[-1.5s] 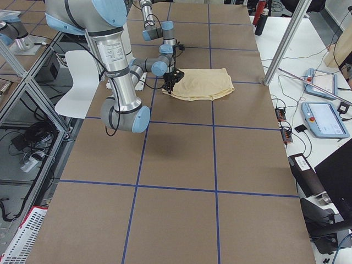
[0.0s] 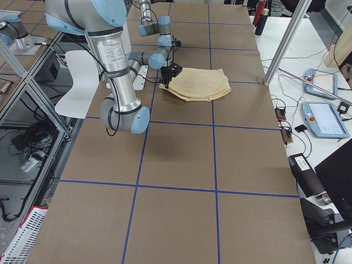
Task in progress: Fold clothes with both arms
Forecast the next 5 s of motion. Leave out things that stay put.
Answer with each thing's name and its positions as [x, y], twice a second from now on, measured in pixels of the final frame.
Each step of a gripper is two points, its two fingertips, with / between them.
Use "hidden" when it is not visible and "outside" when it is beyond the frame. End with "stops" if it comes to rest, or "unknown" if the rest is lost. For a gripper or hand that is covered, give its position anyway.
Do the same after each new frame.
pale yellow garment: [197, 84] [194, 84] [192, 83] [189, 82] [192, 82] [196, 81] [197, 80] stops
robot's left gripper: [170, 70]/[170, 70] [157, 69]/[157, 69] [156, 67]/[156, 67] [166, 63]/[166, 63] [179, 57]/[179, 57] [190, 54]/[190, 54] [198, 61]/[199, 61] [204, 58]/[204, 58] [204, 60]/[205, 61] stops
robot's right gripper: [167, 88]/[167, 88] [160, 88]/[160, 88] [159, 85]/[159, 86] [171, 84]/[171, 84] [187, 78]/[187, 78] [203, 79]/[203, 80] [210, 78]/[210, 78] [213, 79]/[213, 79] [215, 80]/[214, 80] [215, 79]/[215, 79] [219, 74]/[216, 81]

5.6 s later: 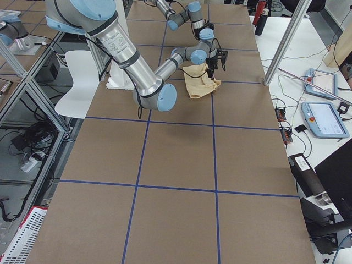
robot's left gripper: [203, 51]/[206, 54] [201, 45]/[203, 49] [201, 44]/[203, 48] stops
robot's right gripper: [216, 70]/[213, 80] [206, 71]/[208, 80] [200, 73]/[204, 80] [199, 74]/[203, 81] [201, 74]/[205, 81] [200, 76]/[205, 83] [200, 76]/[204, 84] [202, 75]/[207, 82] [210, 71]/[214, 78] [215, 66]/[219, 74] [214, 66]/[216, 75]

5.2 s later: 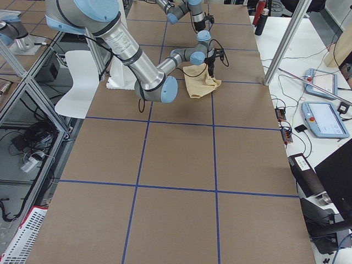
robot's right gripper: [213, 68]/[213, 77] [213, 69]/[209, 78] [209, 70]/[204, 79] [207, 71]/[202, 79] [206, 73]/[203, 77] [208, 72]/[205, 76] [211, 72]/[207, 77] [210, 74]/[205, 78] [210, 75]/[204, 79] [209, 74]/[204, 79] [207, 76]/[206, 76]

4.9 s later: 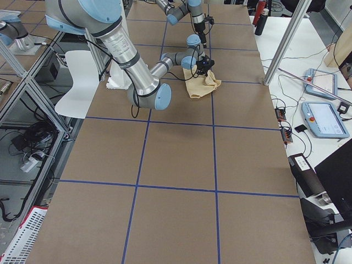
robot's left gripper: [203, 44]/[205, 48] [203, 44]/[205, 48] [203, 44]/[205, 49] [203, 44]/[205, 49] [203, 44]/[205, 49] [203, 44]/[205, 49] [203, 44]/[205, 49] [203, 44]/[206, 49] [208, 40]/[209, 44] [215, 24]/[214, 30] [222, 5]/[221, 11]
robot's right gripper: [206, 76]/[206, 76] [209, 73]/[209, 73] [214, 71]/[214, 71] [219, 67]/[217, 71] [218, 63]/[214, 73] [219, 69]/[216, 78] [222, 74]/[220, 83] [229, 76]/[229, 85] [238, 88]/[240, 97] [240, 99]/[245, 109] [235, 123]/[242, 136]

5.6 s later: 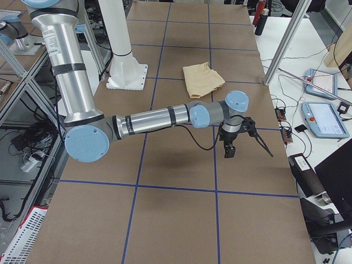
robot's right gripper: [221, 141]/[226, 157] [219, 149]/[223, 166] [216, 159]/[219, 176] [213, 161]/[215, 178] [201, 165]/[202, 182] [198, 167]/[197, 185] [201, 169]/[199, 188] [201, 170]/[198, 189] [201, 171]/[198, 190] [201, 174]/[197, 193] [201, 170]/[199, 188]

